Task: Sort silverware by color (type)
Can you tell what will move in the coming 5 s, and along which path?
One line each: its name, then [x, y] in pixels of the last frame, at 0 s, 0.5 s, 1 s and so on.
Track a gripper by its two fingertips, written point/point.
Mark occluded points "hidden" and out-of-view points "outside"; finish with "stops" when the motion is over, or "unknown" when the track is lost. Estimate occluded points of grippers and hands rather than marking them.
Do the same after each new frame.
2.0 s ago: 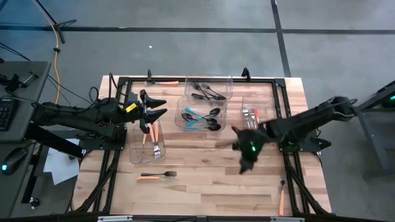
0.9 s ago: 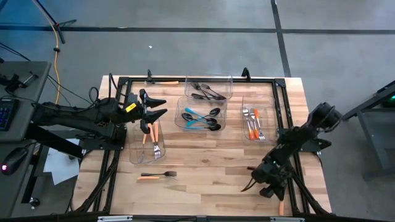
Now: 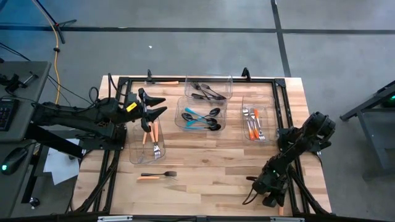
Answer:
peach-handled fork: [282, 195] [274, 194] [259, 188] [244, 179] [241, 177] [241, 177] [241, 177] [241, 177] [241, 176] [241, 176] hidden
robot's right gripper: [282, 205]/[282, 205] [271, 202]/[271, 202] [250, 194]/[250, 194] [229, 177]/[229, 177] [233, 168]/[233, 168] [241, 175]/[240, 170] [241, 178]/[239, 168] [240, 181]/[238, 171] [239, 178]/[238, 172] [241, 176]/[240, 175] [252, 176]/[251, 175]

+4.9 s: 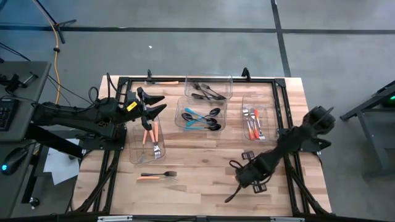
peach-handled fork: hidden [237, 164] [221, 138] [204, 111] [199, 107] [195, 109] [189, 109] [169, 106] [155, 109] [143, 122] [147, 143]
robot's left gripper: [165, 97]/[167, 104] [167, 100]/[168, 107] [185, 106]/[187, 114] [198, 104]/[199, 112] [198, 105]/[199, 114] [198, 107]/[198, 109] [195, 104]/[196, 106] [170, 99]/[171, 101] [154, 98]/[155, 100] [152, 115]/[152, 118] [152, 138]/[151, 140]
robot's right gripper: [250, 175]/[249, 174] [238, 168]/[238, 167] [213, 110]/[213, 110] [203, 109]/[203, 108] [195, 113]/[195, 112] [195, 114]/[195, 113] [197, 115]/[199, 109] [213, 110]/[216, 102] [213, 110]/[216, 102] [214, 105]/[218, 98] [215, 105]/[219, 98]

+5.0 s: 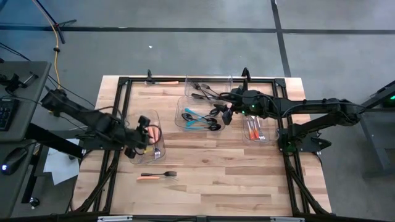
robot's left gripper: [152, 138]/[151, 140] [153, 139]/[151, 143] [155, 137]/[152, 144] [171, 106]/[172, 114] [175, 97]/[177, 104] [174, 96]/[177, 103] [175, 97]/[177, 104] [168, 143]/[165, 151] [154, 183]/[151, 192] [156, 178]/[153, 185] [158, 177]/[154, 183]
robot's right gripper: [215, 105]/[219, 98] [215, 105]/[219, 98] [215, 106]/[219, 99] [215, 108]/[218, 101] [224, 108]/[227, 100] [221, 105]/[223, 98] [221, 105]/[223, 98] [221, 106]/[223, 98] stops

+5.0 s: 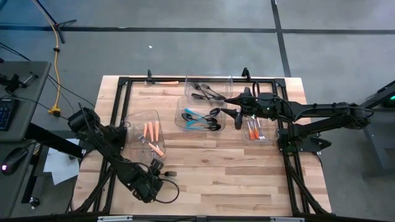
robot's left gripper: [158, 177]/[154, 183] [162, 175]/[156, 180] [163, 178]/[157, 183] [165, 176]/[160, 181] [164, 174]/[158, 179] [164, 178]/[159, 183] [164, 175]/[159, 181] [164, 179]/[159, 184] [166, 177]/[161, 183] [171, 175]/[166, 181] [174, 175]/[170, 181]

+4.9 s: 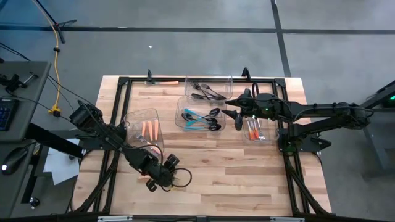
peach-handled fork: [157, 178] [157, 178] [157, 178] [157, 178] [157, 178] [157, 177] [159, 173] [170, 155] [181, 138] [190, 124] [188, 122]
robot's left gripper: [174, 175]/[170, 181] [172, 179]/[167, 185] [177, 176]/[172, 181] [174, 180]/[169, 186] [168, 184]/[164, 190] [165, 181]/[161, 186] [164, 184]/[164, 184] [161, 191]/[161, 191] [194, 147]/[194, 147] [193, 113]/[193, 113] [192, 114]/[192, 114]
robot's right gripper: [222, 110]/[225, 103] [222, 111]/[225, 103] [223, 111]/[225, 104] [223, 111]/[225, 104] [223, 112]/[225, 104] [223, 112]/[225, 104] [223, 112]/[225, 104] [223, 112]/[226, 104] [223, 112]/[225, 105] [220, 112]/[222, 105] [214, 110]/[216, 103]

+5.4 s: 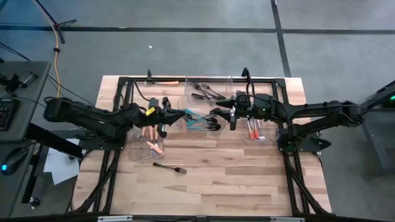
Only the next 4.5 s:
peach-handled fork: [184, 121] [160, 128] [153, 131] [152, 133] stops
robot's left gripper: [186, 113]/[186, 113] [163, 124]/[163, 124] [157, 139]/[157, 139] [158, 141]/[158, 141] [158, 139]/[158, 139] [148, 138]/[148, 138] [151, 141]/[151, 141] [152, 144]/[152, 144] [150, 145]/[150, 145] [152, 143]/[149, 146]
robot's right gripper: [214, 111]/[216, 104] [214, 106]/[217, 100] [215, 104]/[218, 98] [215, 103]/[218, 97] [216, 104]/[219, 99] stops

